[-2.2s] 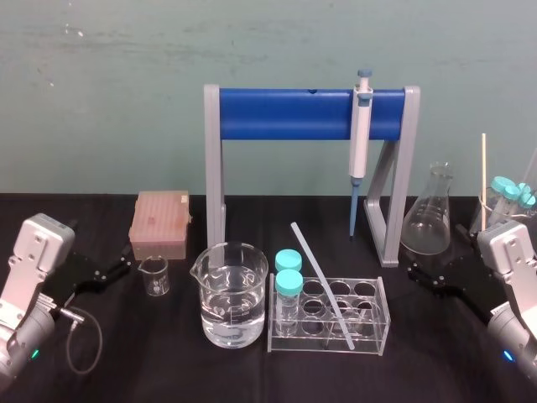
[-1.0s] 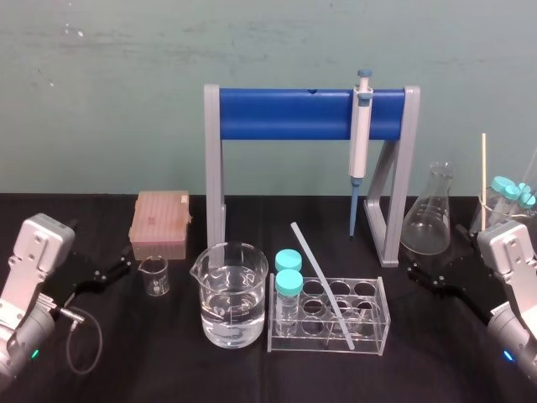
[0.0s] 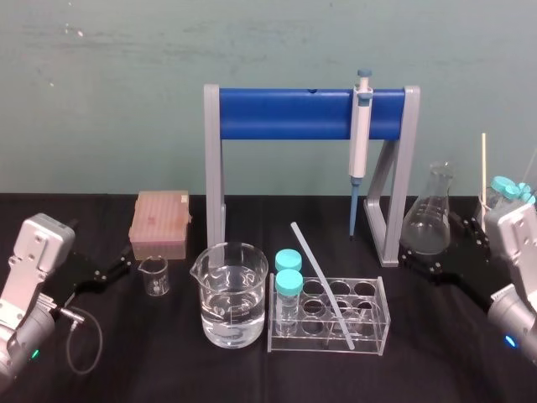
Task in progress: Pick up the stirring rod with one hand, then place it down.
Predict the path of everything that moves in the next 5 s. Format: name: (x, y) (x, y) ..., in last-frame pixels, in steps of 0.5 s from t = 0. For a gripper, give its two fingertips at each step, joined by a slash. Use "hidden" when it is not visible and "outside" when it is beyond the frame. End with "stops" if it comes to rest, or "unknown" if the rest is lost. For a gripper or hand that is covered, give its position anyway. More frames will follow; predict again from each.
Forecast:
translucent white stirring rod: (324, 285) (324, 285) (324, 285) (324, 285) (324, 285) (324, 285) (324, 285) (324, 281) (333, 250) (380, 200) (425, 176)
robot's right gripper: (399, 239)/(445, 216) (339, 241)/(377, 219) (297, 257)/(331, 228) (278, 251)/(311, 224) (273, 258)/(305, 231) (274, 257)/(304, 231) (281, 250)/(297, 236) (291, 245)/(294, 243) (309, 202)/(312, 199) (366, 142)/(370, 139) (421, 125)/(425, 124)

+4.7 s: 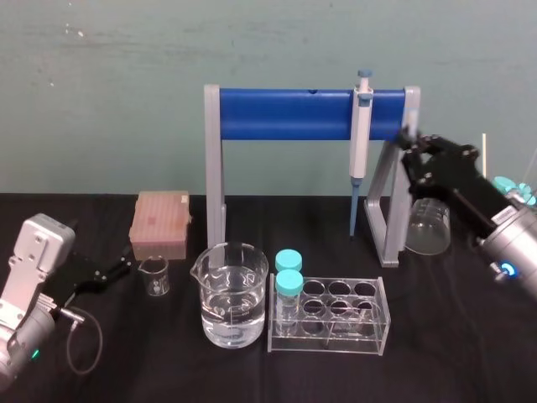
translucent white stirring rod: (408, 180) (429, 174) (420, 170) (412, 172) (409, 174) (407, 177) (398, 187) (377, 209) (356, 232) (341, 248) (331, 260)
robot's right gripper: (399, 130)/(403, 128) (420, 124)/(424, 122) (412, 118)/(416, 116) (400, 123)/(404, 121) (396, 125)/(400, 124) (396, 127)/(400, 125) (397, 127)/(401, 125) (363, 155)/(366, 153) (336, 191)/(339, 188) (324, 196)/(326, 194) (311, 213)/(314, 210)

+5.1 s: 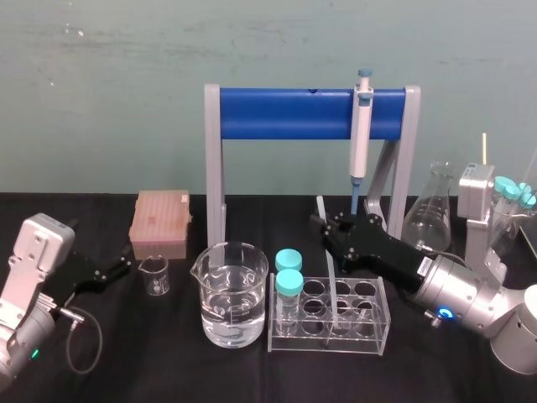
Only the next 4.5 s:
translucent white stirring rod: (329, 262) (328, 273) (329, 276) (326, 282) stops
robot's right gripper: (309, 218)/(312, 215) (306, 230)/(308, 227) (305, 235)/(308, 232) (303, 235)/(308, 230) (294, 240)/(311, 222) (330, 224)/(365, 200) (398, 237)/(442, 224) (399, 241)/(444, 229) stops

